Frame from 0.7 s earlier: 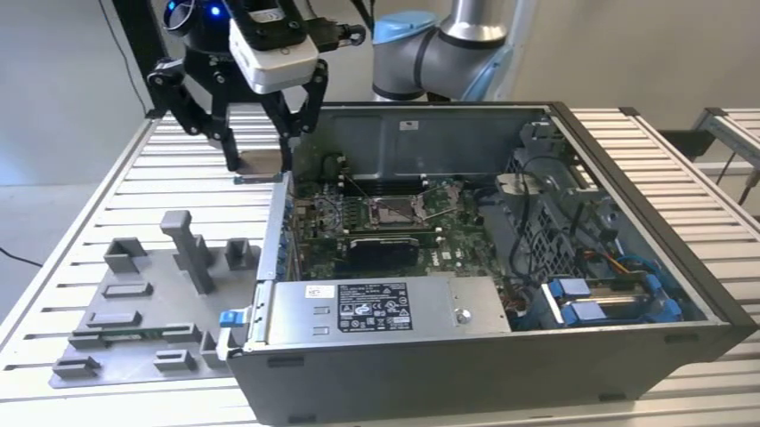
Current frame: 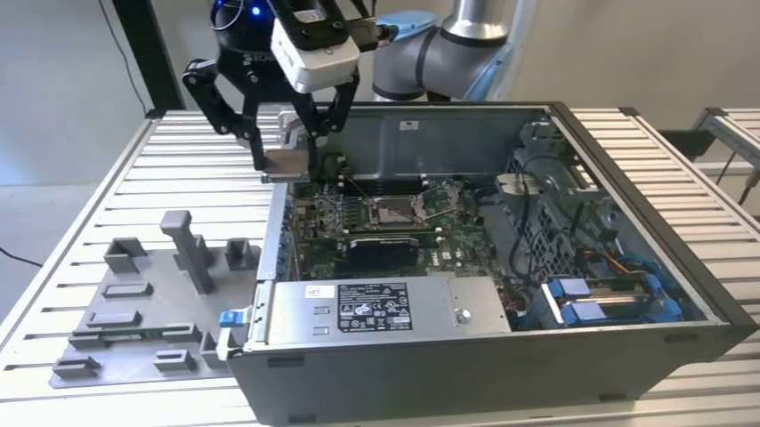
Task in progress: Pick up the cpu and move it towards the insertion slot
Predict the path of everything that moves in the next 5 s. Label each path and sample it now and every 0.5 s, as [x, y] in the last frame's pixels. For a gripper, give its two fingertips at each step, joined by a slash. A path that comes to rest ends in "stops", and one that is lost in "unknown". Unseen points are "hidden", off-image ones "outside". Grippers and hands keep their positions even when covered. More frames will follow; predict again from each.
square CPU chip: [285, 165] [304, 165] [325, 167] [349, 171] [372, 174] [390, 176] [404, 177] [408, 176] [408, 174] [408, 165] [408, 156]
gripper: [286, 167]/[286, 167] [301, 167]/[301, 167] [323, 169]/[323, 169] [345, 173]/[345, 173] [367, 177]/[367, 177] [386, 179]/[386, 179] [402, 181]/[402, 181] [406, 182]/[406, 182] [405, 179]/[405, 179] [405, 171]/[405, 171] [406, 162]/[406, 162]

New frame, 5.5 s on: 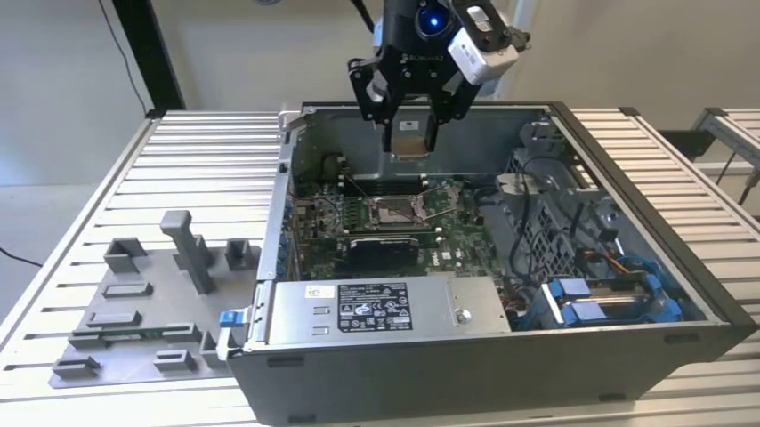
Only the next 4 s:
square CPU chip: [408, 147] [407, 140] [405, 135] [404, 129] [403, 124] [402, 120] stops
gripper: [406, 153]/[406, 153] [405, 145]/[405, 145] [403, 138]/[403, 138] [402, 133]/[402, 133] [400, 127]/[400, 127] [399, 123]/[399, 123] stops

